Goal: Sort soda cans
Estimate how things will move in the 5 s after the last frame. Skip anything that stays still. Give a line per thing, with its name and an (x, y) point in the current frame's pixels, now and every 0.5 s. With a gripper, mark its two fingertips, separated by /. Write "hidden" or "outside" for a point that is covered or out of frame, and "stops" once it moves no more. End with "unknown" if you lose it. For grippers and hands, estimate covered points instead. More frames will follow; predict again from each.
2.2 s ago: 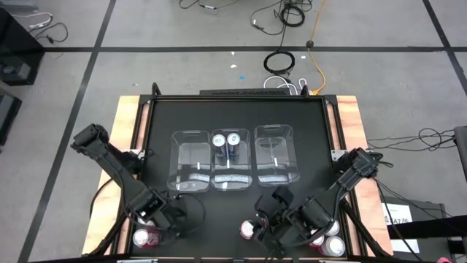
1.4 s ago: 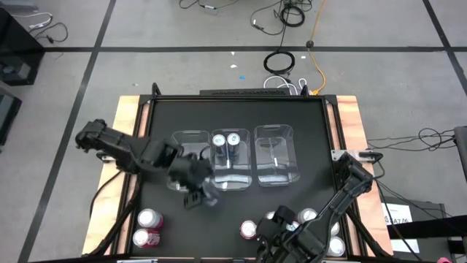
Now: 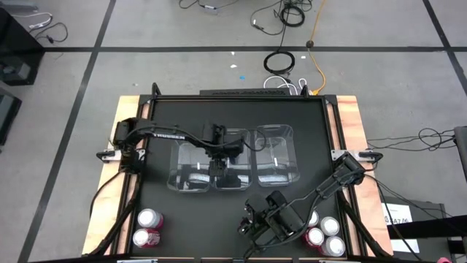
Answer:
left gripper: (229, 152)/(228, 166) (229, 154)/(228, 168) (227, 154)/(226, 167) (224, 153)/(223, 167) (223, 151)/(223, 165) (223, 151)/(223, 165) (223, 148)/(223, 169) (217, 145)/(216, 168) (211, 142)/(210, 167) (205, 147)/(203, 172) (201, 165)/(198, 187)
right gripper: (248, 210)/(240, 229) (248, 210)/(240, 229) (248, 210)/(240, 229) (248, 210)/(240, 229) (248, 210)/(240, 230) (249, 210)/(241, 230) (249, 210)/(241, 230) (252, 211)/(244, 230) (255, 211)/(247, 230) (258, 212)/(250, 230) (260, 213)/(252, 232)

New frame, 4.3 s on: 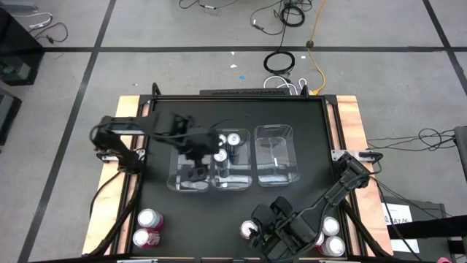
left gripper: (207, 140)/(205, 167) (202, 159)/(200, 182) (198, 178)/(194, 198) (193, 192)/(188, 209) (187, 187)/(181, 205) (185, 187)/(180, 205) (185, 187)/(180, 205) (185, 187)/(180, 205) (185, 187)/(180, 205) (186, 187)/(181, 204) (188, 187)/(185, 203)
right gripper: (257, 211)/(249, 229) (259, 213)/(251, 231) (261, 214)/(254, 233) (259, 214)/(255, 234) (247, 209)/(251, 231) stops

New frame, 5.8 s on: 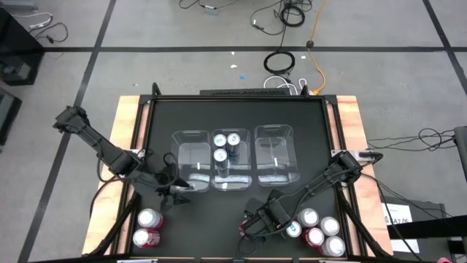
left gripper: (192, 186)/(190, 202) (193, 187)/(191, 202) (193, 187)/(191, 202) (193, 187)/(191, 202) (193, 187)/(191, 202) (193, 187)/(192, 202) (193, 187)/(192, 202) (191, 187)/(189, 202) (188, 187)/(186, 201) (186, 184)/(184, 199) (183, 182)/(182, 197)
right gripper: (245, 212)/(253, 231) (245, 212)/(253, 231) (248, 211)/(255, 229) (250, 212)/(256, 228) (250, 213)/(257, 227) (254, 210)/(260, 224) (260, 200)/(266, 215) (250, 194)/(256, 209) (238, 191)/(244, 206) (235, 195)/(241, 210) (232, 199)/(237, 214)

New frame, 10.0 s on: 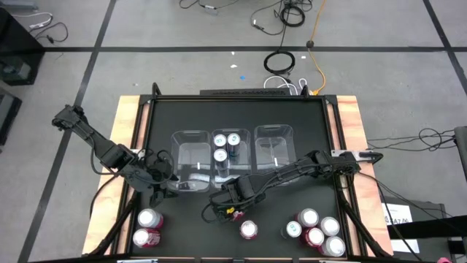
left gripper: (180, 180)/(179, 196) (180, 180)/(179, 196) (180, 180)/(179, 196) (180, 178)/(181, 194) (186, 179)/(187, 195) (202, 183)/(203, 200) (223, 182)/(223, 200) (236, 190)/(231, 211) (238, 195)/(232, 217) (239, 198)/(231, 221) (239, 199)/(231, 222)
right gripper: (231, 202)/(236, 218) (229, 200)/(235, 221) (226, 198)/(233, 221) (227, 197)/(234, 220) (244, 196)/(247, 219) (274, 190)/(268, 214) (286, 184)/(281, 208) (289, 180)/(286, 203) (290, 181)/(289, 203) stops

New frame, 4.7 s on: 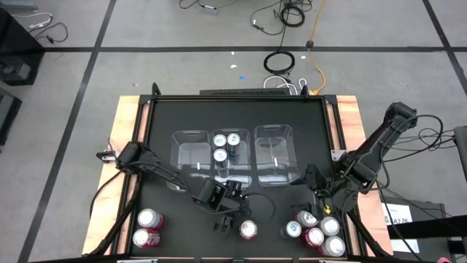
left gripper: (239, 199)/(231, 221) (238, 200)/(231, 222) (237, 200)/(232, 222) (236, 202)/(232, 221) (235, 203)/(232, 220) (235, 204)/(232, 219) (235, 204)/(232, 219) (233, 201)/(230, 217) (220, 187)/(217, 203) (200, 167)/(197, 182) (194, 151)/(193, 167)

